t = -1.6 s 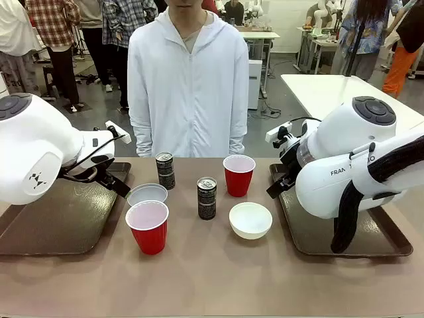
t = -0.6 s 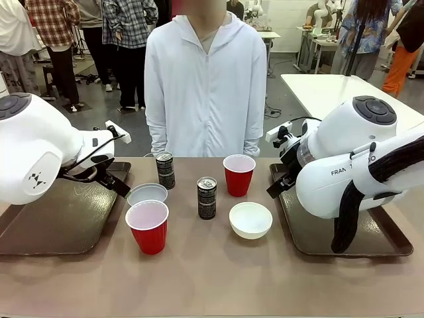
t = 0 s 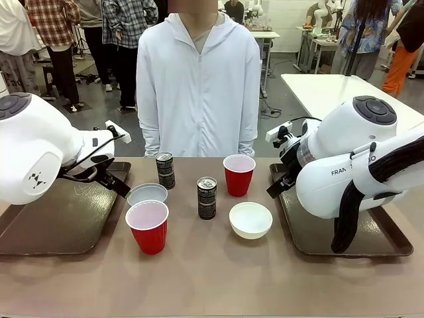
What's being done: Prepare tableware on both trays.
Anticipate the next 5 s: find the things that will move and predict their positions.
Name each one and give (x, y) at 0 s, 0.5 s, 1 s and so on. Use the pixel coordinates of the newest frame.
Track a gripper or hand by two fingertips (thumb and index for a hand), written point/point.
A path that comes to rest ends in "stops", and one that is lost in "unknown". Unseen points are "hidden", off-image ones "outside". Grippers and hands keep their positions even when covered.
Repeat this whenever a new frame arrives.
robot's left gripper: (128, 195)/(106, 181) (121, 197)/(100, 182) (93, 202)/(74, 184) (77, 207)/(57, 189) (72, 195)/(53, 184) (21, 165)/(17, 176) outside outside outside stops
robot's right gripper: (293, 180)/(271, 195) (291, 177)/(269, 193) (324, 186)/(298, 203) (340, 197)/(312, 215) (342, 198)/(315, 210) (384, 201)/(374, 187) (419, 210)/(418, 188) outside stops

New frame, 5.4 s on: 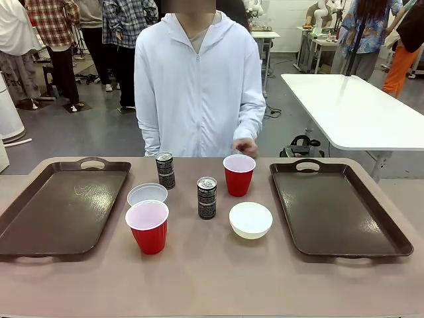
red plastic cup: (239, 175) (239, 175) (219, 126) (199, 78) (210, 79) (292, 146) (323, 165) stops
hand on the right: (233, 147)/(238, 148) (229, 170)/(254, 178) (221, 125)/(221, 133) (213, 80)/(188, 89) (222, 81)/(201, 91) (277, 136)/(310, 148) (305, 163)/(329, 166) (309, 140)/(317, 141) outside outside outside
robot's left gripper: outside outside outside (84, 174)/(53, 176) (117, 174)/(89, 174) (122, 174)/(94, 173) (134, 185)/(108, 182) (142, 195)/(122, 192) (142, 194)/(134, 193) (137, 192)/(135, 192) (129, 193)/(128, 193)

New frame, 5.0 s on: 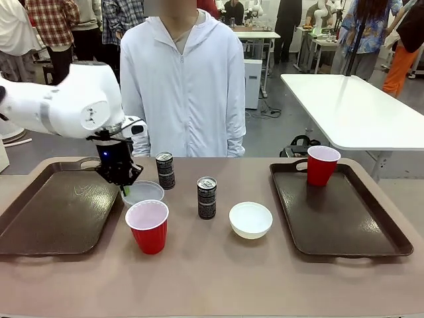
black soda can: (166, 171) (166, 171) (166, 171) (165, 170) (105, 161) (74, 167) stops
translucent plastic bowl: (142, 196) (107, 179) (69, 171) (62, 170) (57, 185) (33, 214) (36, 208) (56, 193) (67, 197) (70, 202) (70, 202)
hand on the left: outside (165, 152)/(155, 158) (175, 156)/(152, 169) (176, 168)/(160, 173) (117, 162)/(95, 164) (87, 166)/(63, 171) (87, 166)/(60, 172) outside outside outside outside
robot's left gripper: (129, 193)/(128, 193) (94, 179)/(92, 179) (48, 172)/(47, 172) (44, 172)/(43, 172) (40, 184)/(39, 184) (4, 220)/(3, 220) (14, 210)/(12, 210) (41, 191)/(40, 191) (51, 198)/(50, 198) (60, 201)/(46, 202) (64, 196)/(43, 198)

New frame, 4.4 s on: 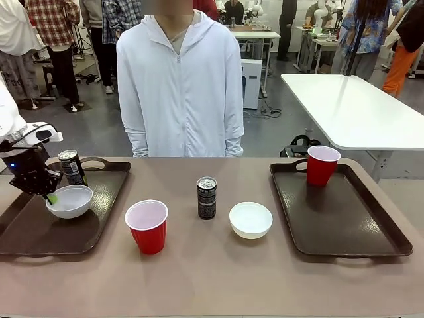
black soda can: (207, 198) (207, 198) (207, 198) (207, 198) (207, 198) (207, 198) (207, 197) (197, 106) (194, 80) (202, 87) (229, 130)
hand on the right: outside outside outside (209, 131)/(209, 137) (195, 182)/(213, 191) (193, 195)/(205, 201) (193, 193)/(207, 202) (206, 101)/(184, 113) (204, 75)/(180, 82) (211, 79)/(190, 85) (229, 115)/(217, 122)
robot's left gripper: (57, 201)/(49, 202) (65, 196)/(40, 198) (66, 187)/(38, 189) (61, 175)/(27, 176) (63, 177)/(29, 178) (50, 176)/(26, 182) outside outside outside outside outside
robot's right gripper: outside outside outside outside outside outside outside/(394, 151) (355, 170)/(317, 158) (346, 167)/(308, 155) (345, 168)/(308, 156) (306, 186)/(269, 182)

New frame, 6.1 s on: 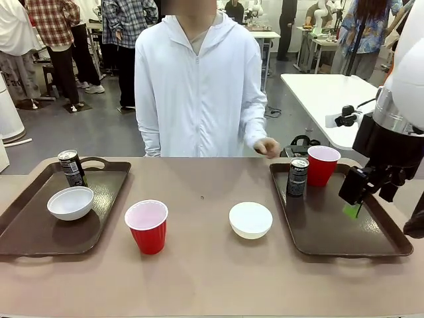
red plastic cup: (147, 227) (147, 227) (147, 227) (147, 227) (147, 227) (147, 227) (147, 227) (147, 227) (152, 208) (175, 126) (192, 77)
white bowl: (250, 220) (250, 220) (250, 220) (250, 220) (250, 220) (250, 220) (250, 220) (247, 212) (264, 204) (309, 204) (347, 210)
hand on the left: outside outside outside outside outside (160, 154)/(154, 158) (156, 144)/(152, 156) (163, 197)/(125, 213) (170, 196)/(139, 217) (194, 129)/(183, 146) (208, 89)/(201, 97)
robot's right gripper: (385, 200)/(350, 215) (336, 181)/(302, 184) (290, 183)/(258, 184) (289, 183)/(258, 184) (281, 207)/(251, 210) (266, 213)/(257, 214) (262, 212)/(261, 212) (263, 208)/(262, 209) (281, 198)/(280, 198) (333, 206)/(332, 206) (368, 209)/(366, 209)

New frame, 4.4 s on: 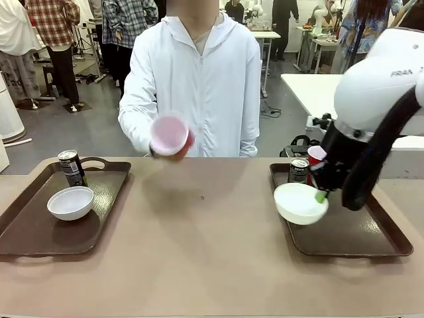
red plastic cup: (172, 135) (189, 87) (127, 136) (102, 167) (99, 172) stops
white bowl: (301, 203) (339, 209) (344, 212) (334, 211) (328, 213) stops
hand on the left: (191, 137)/(179, 156) (205, 97)/(198, 107) (144, 131)/(120, 147) (120, 161)/(89, 172) (114, 145)/(105, 151) outside outside outside outside outside outside
robot's right gripper: (323, 202)/(321, 202) (366, 210)/(364, 210) (364, 209)/(363, 209) (354, 210)/(352, 210) (345, 209)/(344, 209) (347, 209)/(341, 210) (368, 199)/(344, 203) (391, 192)/(363, 198) (395, 187)/(365, 194) stops

